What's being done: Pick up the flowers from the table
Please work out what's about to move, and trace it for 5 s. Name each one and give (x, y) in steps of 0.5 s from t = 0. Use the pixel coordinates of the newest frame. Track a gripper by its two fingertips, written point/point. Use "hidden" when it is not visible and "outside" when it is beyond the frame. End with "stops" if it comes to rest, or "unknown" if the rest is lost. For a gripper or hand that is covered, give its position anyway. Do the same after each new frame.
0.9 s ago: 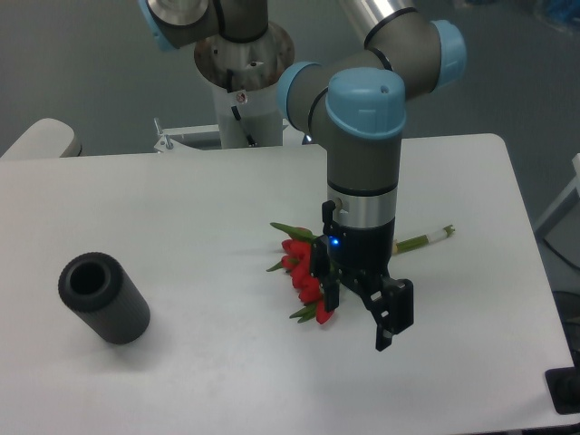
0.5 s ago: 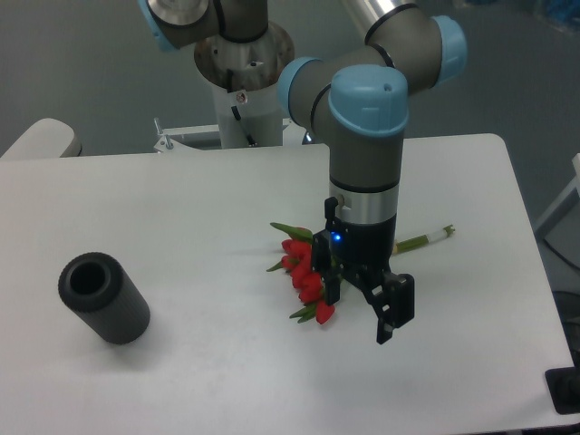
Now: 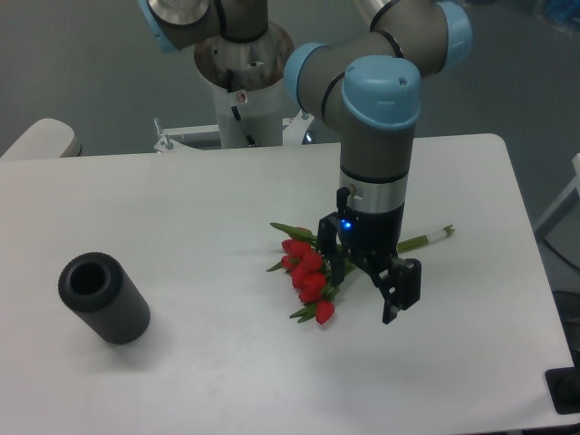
bouquet of red tulips: (333, 263) (333, 263) (333, 263) (333, 263) (333, 263) (333, 263) (332, 268) (330, 275) (322, 285) (299, 307) (289, 312)
gripper: (387, 318)/(338, 284) (404, 282)/(357, 251) (399, 267)/(355, 237) (383, 259)/(345, 228) (381, 254)/(347, 223) (373, 264)/(340, 234) (363, 269)/(336, 243) (359, 265)/(349, 255) (353, 280)/(342, 270) (332, 310)/(319, 299) (322, 323)/(307, 311)

